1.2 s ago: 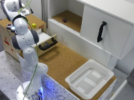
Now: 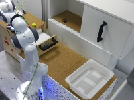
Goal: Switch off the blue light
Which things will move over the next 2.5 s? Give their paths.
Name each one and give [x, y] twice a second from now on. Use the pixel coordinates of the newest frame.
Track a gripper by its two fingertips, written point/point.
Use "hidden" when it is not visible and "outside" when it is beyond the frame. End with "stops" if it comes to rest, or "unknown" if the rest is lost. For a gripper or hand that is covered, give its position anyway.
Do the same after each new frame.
gripper: [13, 19]/[6, 22] [13, 20]/[9, 21] [14, 22]/[13, 22] [14, 23]/[14, 23] [14, 18]/[13, 18] [17, 16]/[10, 18]

